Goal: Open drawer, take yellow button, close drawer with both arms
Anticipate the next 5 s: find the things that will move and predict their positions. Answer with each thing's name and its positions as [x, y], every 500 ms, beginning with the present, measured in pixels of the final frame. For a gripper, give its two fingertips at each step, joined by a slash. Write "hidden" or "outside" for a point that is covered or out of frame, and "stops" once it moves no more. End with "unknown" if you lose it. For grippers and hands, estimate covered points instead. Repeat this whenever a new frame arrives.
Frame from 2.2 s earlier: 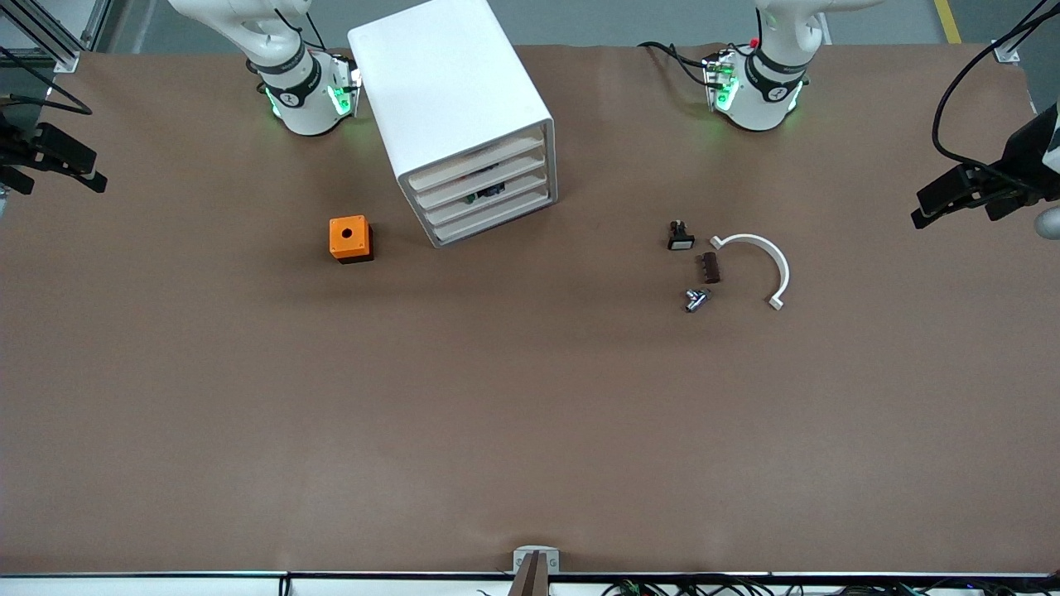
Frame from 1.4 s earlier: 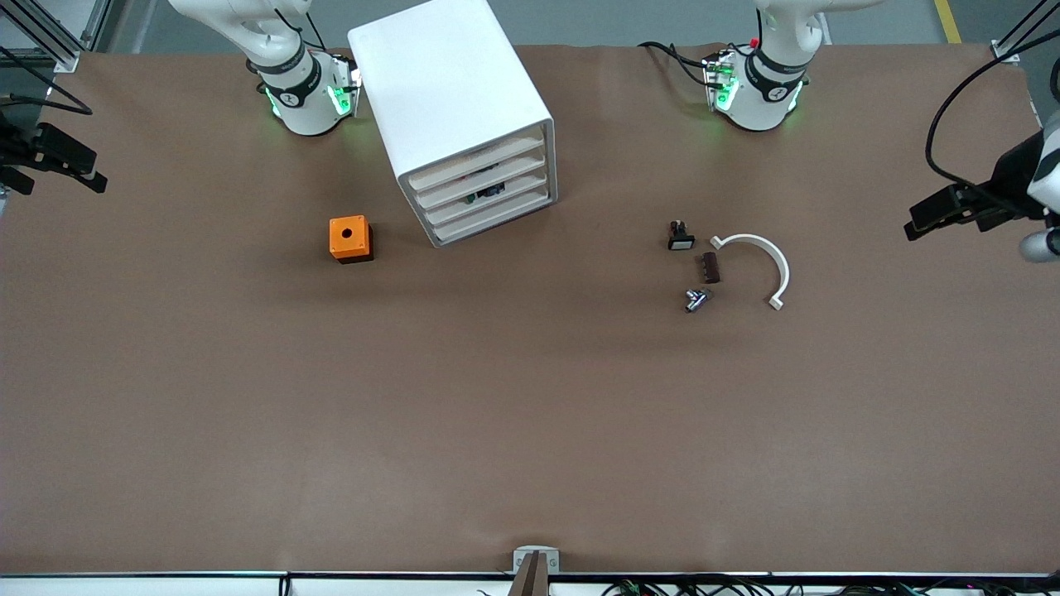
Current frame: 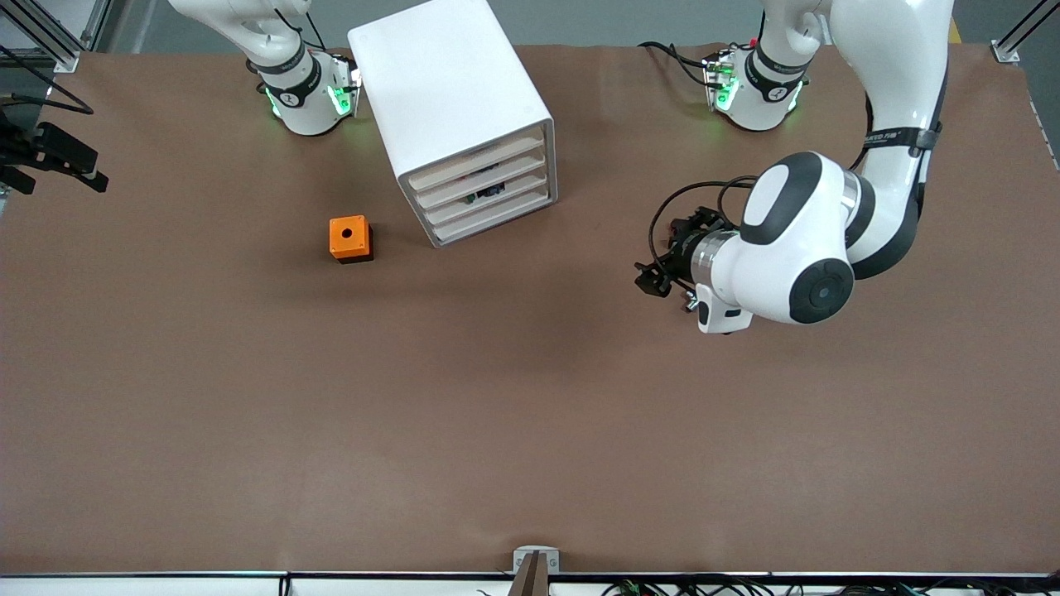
white drawer: [450, 106] [450, 106] [450, 106] [450, 106] [450, 106] [450, 106] [450, 106] [462, 131] [479, 168] [489, 187] [490, 190]
yellow push button with black body: hidden hidden hidden hidden hidden hidden hidden [485, 159] [502, 190] [511, 209] [512, 212]
robot's left gripper: [638, 265]/[672, 224] [590, 238]/[603, 189] [559, 203]/[562, 168] [538, 185]/[537, 162] [523, 166]/[522, 144] [516, 139]/[516, 127] [517, 134]/[517, 129] [523, 147]/[523, 143] [549, 187]/[548, 182] [563, 204]/[562, 199] [563, 225]/[566, 203]

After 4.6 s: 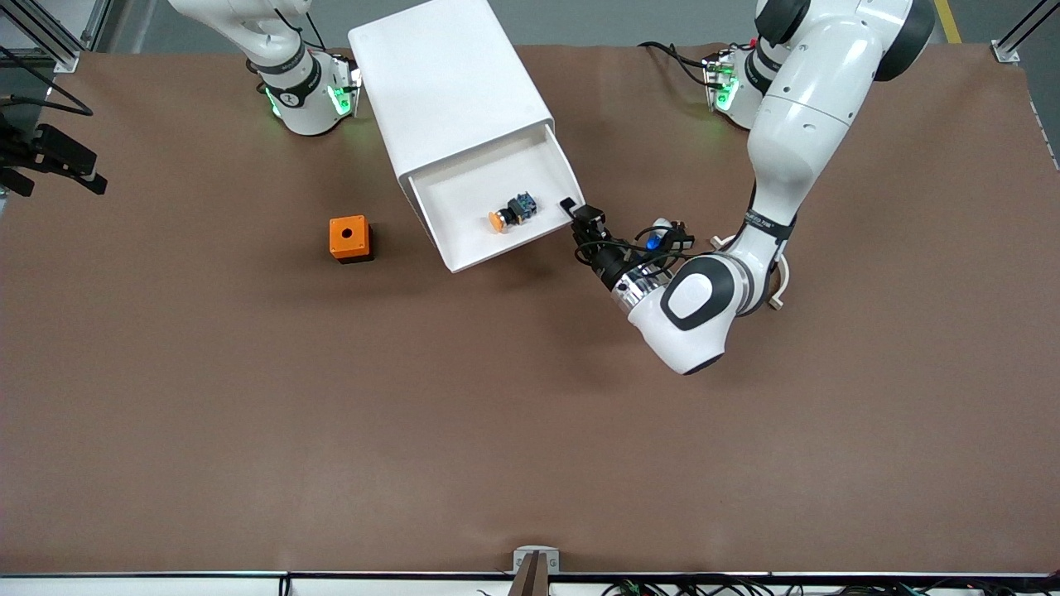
robot's left gripper: [563, 205]/[563, 200] [560, 234]/[569, 203] [569, 282]/[594, 237] [603, 333]/[633, 293] [654, 358]/[693, 327] [680, 364]/[724, 336] [699, 372]/[745, 343] [715, 377]/[762, 349] [699, 371]/[746, 344] stops
robot's right gripper: [34, 190]/[102, 189] [35, 190]/[103, 188] [35, 190]/[103, 188] [63, 213]/[127, 211] [78, 245]/[138, 243] [69, 258]/[129, 256] [81, 256]/[138, 258] [111, 251]/[165, 259] [123, 248]/[176, 262] [203, 230]/[252, 259] [282, 206]/[323, 245]

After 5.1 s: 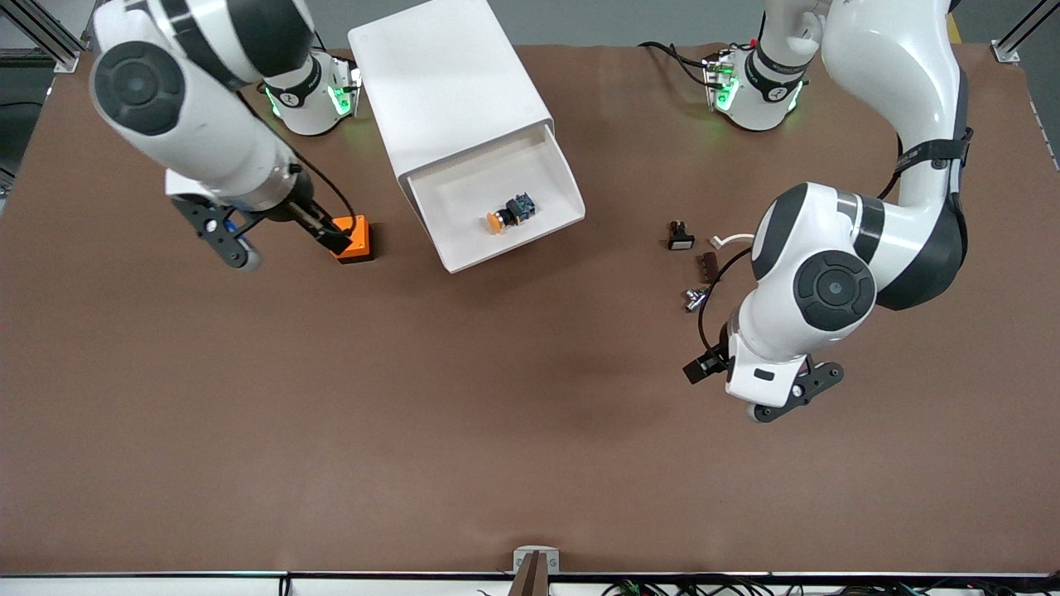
robot's right gripper: [303, 201]/[342, 242] [362, 186]/[392, 233] [420, 182]/[447, 228] [474, 182]/[496, 226] [492, 184]/[513, 228] [504, 187]/[526, 229] [502, 191]/[524, 233] [500, 189]/[521, 231] [504, 188]/[525, 227] [508, 198]/[521, 222] [507, 205]/[517, 223]

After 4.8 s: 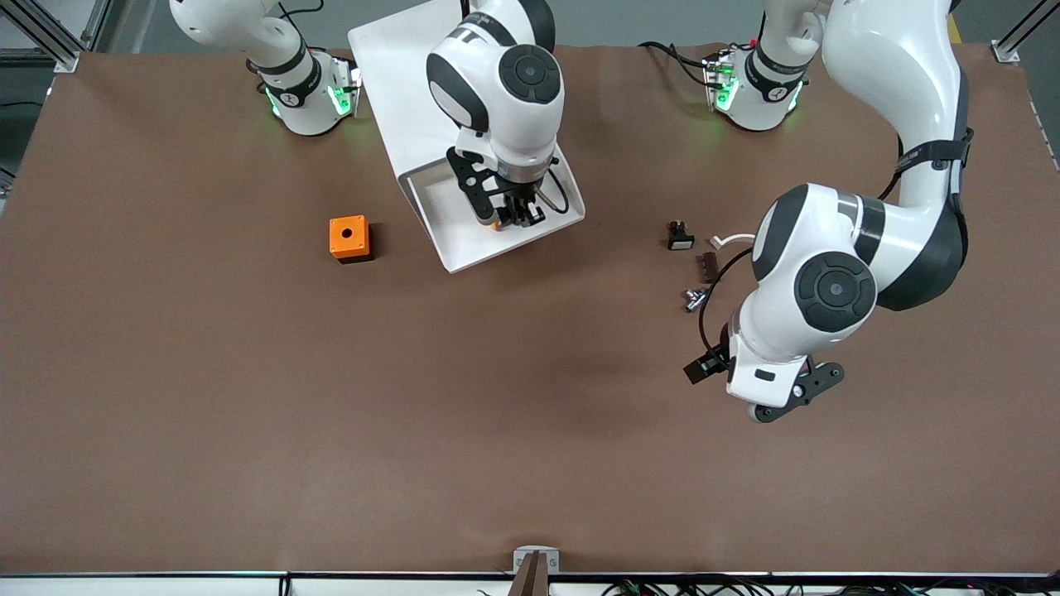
white drawer: [490, 190] [490, 190] [490, 190] [490, 190] [490, 190] [490, 190] [482, 177] [470, 150] [461, 130] [455, 116] [453, 112]
yellow push button with black body: [513, 212] [491, 223] [435, 233] [376, 246] [312, 267] [274, 281] [235, 295] [208, 320] [207, 340] [215, 352] [229, 356]
robot's left gripper: [699, 371]/[746, 344] [699, 371]/[746, 344] [670, 357]/[718, 333] [614, 326]/[665, 310] [554, 295]/[605, 286] [512, 274]/[560, 263] [486, 249]/[532, 234] [469, 221]/[513, 204] [463, 201]/[505, 183] [458, 191]/[499, 172] [457, 186]/[498, 167]
robot's right gripper: [509, 202]/[519, 220] [492, 213]/[502, 232] [444, 218]/[458, 238] [395, 225]/[412, 242] [319, 247]/[340, 260] [270, 263]/[293, 274] [235, 275]/[258, 284] [198, 304]/[221, 309] [212, 326]/[234, 330] [210, 345]/[231, 347] [231, 352]/[250, 354]

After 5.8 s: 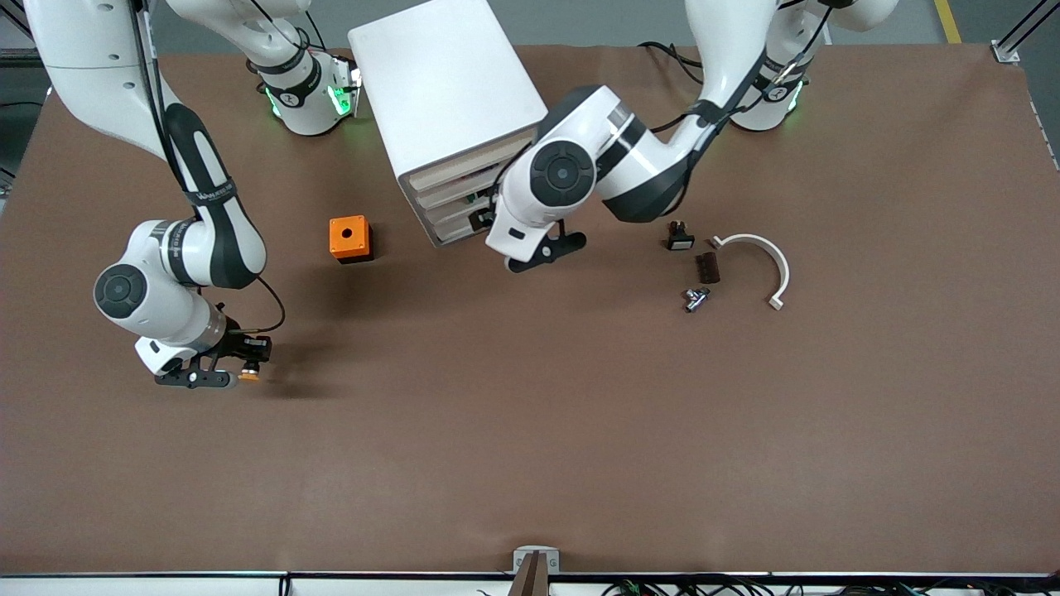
robot's left gripper: [487, 221]/[533, 205] [604, 274]/[659, 265] [710, 311]/[766, 300] [805, 296]/[864, 290] [838, 254]/[900, 252] [864, 236]/[928, 234] [886, 217]/[955, 214] [894, 216]/[964, 213] stops
robot's right gripper: [244, 355]/[263, 356] [247, 358]/[266, 358] [249, 358]/[268, 358] [249, 358]/[268, 358] [237, 356]/[277, 357] [235, 356]/[278, 357] [234, 355]/[278, 356] [206, 339]/[254, 338] [159, 301]/[212, 301] [100, 272]/[160, 272] [91, 265]/[153, 265]

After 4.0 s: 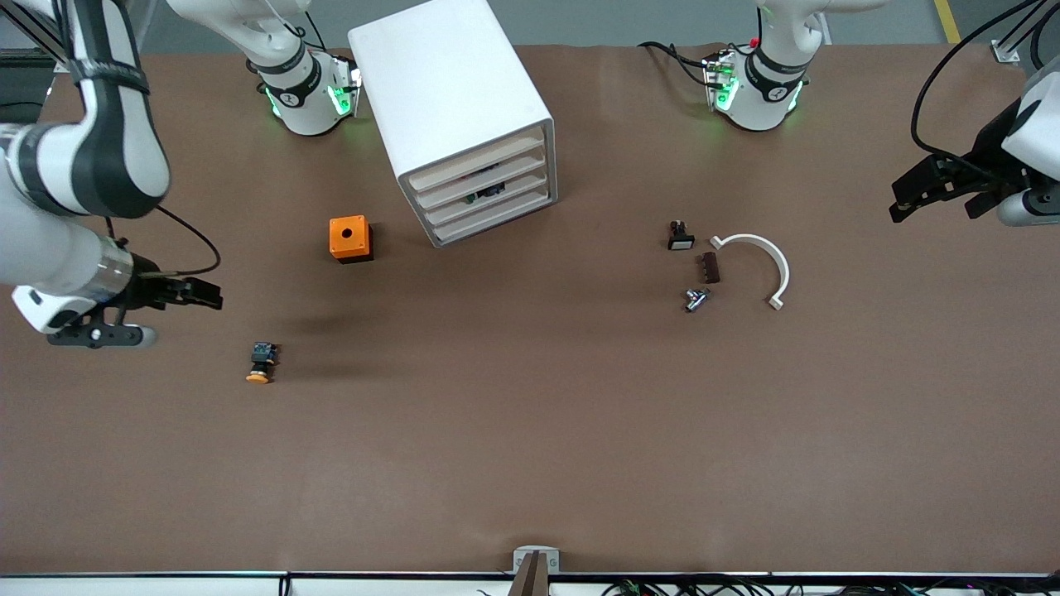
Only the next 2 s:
robot's right gripper: [163, 303]/[216, 303] [103, 273]/[162, 273] [90, 265]/[152, 265] stops

